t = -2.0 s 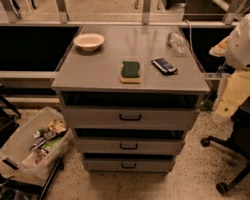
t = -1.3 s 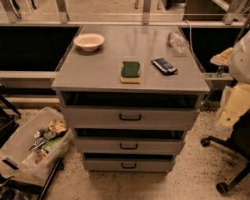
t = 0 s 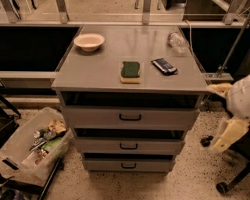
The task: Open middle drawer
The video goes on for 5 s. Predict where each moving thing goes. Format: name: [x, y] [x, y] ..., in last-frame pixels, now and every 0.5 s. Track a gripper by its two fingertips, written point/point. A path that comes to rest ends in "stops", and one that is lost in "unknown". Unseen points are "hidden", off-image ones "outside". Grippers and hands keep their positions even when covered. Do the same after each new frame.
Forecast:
robot gripper: [207, 88]/[214, 151] [195, 120]/[196, 178] [191, 131]/[190, 186] [181, 139]/[183, 186] [173, 146]/[177, 185] [171, 144]/[173, 182] [165, 138]/[161, 175] [166, 136]/[161, 172] [163, 137]/[157, 171] [161, 139]/[154, 170] [159, 139]/[149, 170]

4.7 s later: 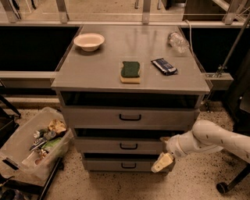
robot gripper: [161, 139]/[154, 170] [159, 140]/[146, 169] [158, 139]/[143, 169] [158, 138]/[142, 168] [158, 137]/[141, 167] [159, 136]/[141, 166] [159, 135]/[141, 165] [158, 134]/[138, 161] [159, 135]/[138, 161] [159, 134]/[139, 160] [159, 134]/[139, 158]

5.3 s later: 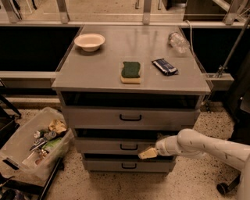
gray drawer with black handle: [129, 144] [129, 145] [129, 146] [129, 146] [129, 146] [129, 147] [129, 148] [128, 150] stops
robot gripper: [158, 134]/[139, 157] [154, 137]/[144, 150] [149, 141]/[145, 150] [149, 140]/[144, 149] [150, 140]/[145, 149] [150, 143]/[146, 152] [150, 146]/[146, 155] [150, 150]/[146, 158] [151, 152]/[147, 160] stops

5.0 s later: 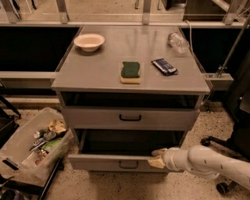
gray drawer with black handle: [129, 152] [128, 153] [128, 154] [128, 154] [128, 154] [129, 155] [129, 156] [129, 156] [129, 157] stops
robot gripper: [152, 153]/[148, 161] [153, 156]/[149, 165] [153, 158]/[150, 166] [154, 158]/[150, 166] [154, 159]/[150, 167] [154, 161]/[150, 170] [154, 162]/[151, 171] [154, 162]/[151, 171] [154, 164]/[151, 172] [155, 167]/[151, 175] [155, 168]/[152, 177]

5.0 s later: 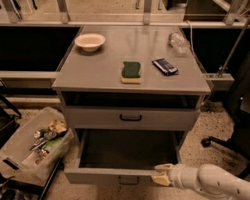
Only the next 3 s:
robot gripper: [155, 168]/[152, 177] [155, 168]/[151, 177] [155, 169]/[152, 179] [154, 169]/[151, 179] [155, 169]/[151, 179] [155, 169]/[150, 180] [155, 169]/[147, 184]

